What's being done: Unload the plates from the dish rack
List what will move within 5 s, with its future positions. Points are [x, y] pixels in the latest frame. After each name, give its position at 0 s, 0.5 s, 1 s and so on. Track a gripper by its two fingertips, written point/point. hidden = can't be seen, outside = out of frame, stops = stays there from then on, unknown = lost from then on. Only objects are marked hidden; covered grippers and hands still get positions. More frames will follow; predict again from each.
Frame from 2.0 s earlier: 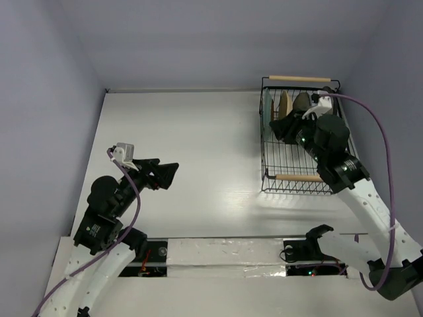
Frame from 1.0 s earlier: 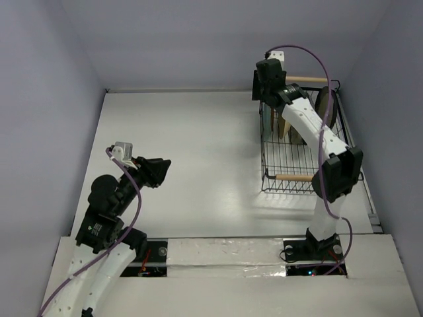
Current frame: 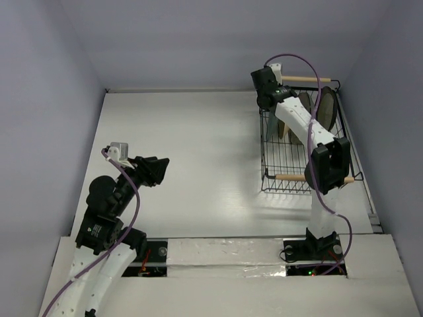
teal plate: [272, 116] [272, 109] [252, 88] [186, 130] [176, 137] [178, 143] stops
tan plate with bird pattern: [285, 115] [285, 115] [285, 115] [285, 115] [285, 115] [285, 115] [285, 115] [285, 115] [285, 115] [286, 113] [289, 89]
left gripper: [157, 157]/[169, 159] [157, 157]/[169, 159] [156, 157]/[169, 158] [156, 157]/[169, 158] [169, 155]/[172, 157] [167, 139]/[170, 141] [169, 140]/[171, 142] [168, 145]/[171, 147] [168, 157]/[170, 159] stops
right gripper: [268, 111]/[272, 111] [270, 107]/[274, 107] [261, 100]/[264, 101] [198, 124]/[200, 127] [189, 133]/[192, 136] [187, 145]/[200, 150] [226, 125]/[233, 128] [266, 111]/[279, 116] [277, 118]/[288, 119] [282, 116]/[287, 116] [286, 108]/[290, 108]

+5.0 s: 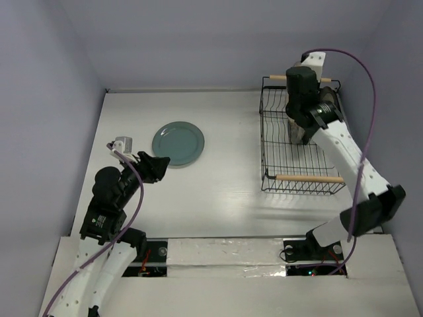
tan plate with bird pattern: [294, 89] [221, 96] [182, 139] [180, 141] stops
right gripper: [290, 109]/[293, 109] [234, 102]/[237, 105] [195, 139]/[199, 142] [187, 136]/[202, 146] [189, 141]/[206, 148] [205, 137]/[215, 145] [241, 115]/[247, 129] [272, 124]/[283, 132] [288, 129]/[301, 134] [290, 132]/[300, 135] [294, 133]/[299, 134]

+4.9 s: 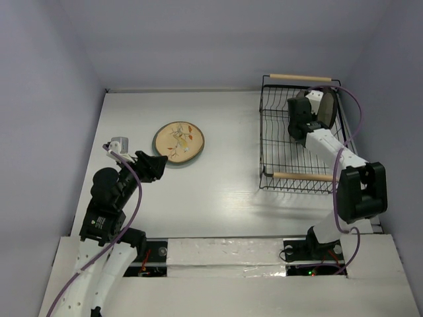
grey plate with deer pattern: [299, 117] [305, 105] [280, 101] [250, 99] [204, 117] [186, 134] [181, 142] stops
right gripper: [293, 134]/[298, 135] [301, 125]/[305, 127] [283, 120]/[287, 123] [262, 116]/[265, 120] [218, 129]/[220, 132] [200, 144]/[202, 147] [188, 150]/[200, 156] [204, 149]/[215, 155] [263, 113]/[278, 120] [284, 116]/[300, 114] [294, 115]/[302, 114]

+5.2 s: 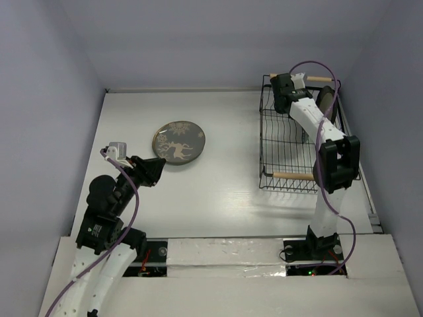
white plate with blue floral rim: [305, 118] [308, 107] [266, 100] [196, 119] [180, 134] [180, 137] stops
left gripper: [163, 158]/[166, 160] [163, 158]/[166, 160] [163, 157]/[165, 159] [162, 157]/[164, 158] [162, 157]/[164, 158] [162, 157]/[164, 158] [161, 157]/[164, 158] [160, 158]/[163, 160] [155, 161]/[159, 163] [151, 162]/[161, 166] [151, 162]/[162, 166]
right gripper: [297, 114]/[303, 114] [301, 113]/[305, 114] [268, 116]/[271, 117] [211, 125]/[214, 128] [196, 138]/[198, 141] [192, 142]/[199, 144] [188, 145]/[203, 149] [213, 137]/[218, 144] [310, 106]/[322, 114] [309, 117]/[327, 115] [313, 114]/[326, 113]

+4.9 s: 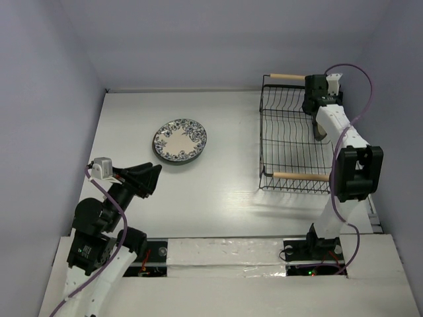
cream plate with dark metallic rim: [325, 113] [325, 113] [330, 114] [330, 109] [293, 93] [238, 103] [186, 136] [179, 139] stops
left gripper: [151, 162]/[162, 166] [151, 162]/[162, 166] [151, 162]/[162, 166] [151, 162]/[163, 166] [151, 162]/[163, 165] [151, 161]/[163, 164] [151, 160]/[163, 162] [152, 160]/[164, 162] [153, 160]/[165, 162] [160, 159]/[165, 161] [163, 153]/[165, 155]
right gripper: [312, 114]/[327, 114] [318, 113]/[323, 113] [322, 112]/[327, 112] [324, 105]/[328, 107] [304, 93]/[308, 96] [261, 96]/[264, 100] [206, 125]/[208, 128] [199, 129]/[202, 133] [196, 129]/[210, 136] [243, 115]/[253, 134] [318, 125]/[323, 157]

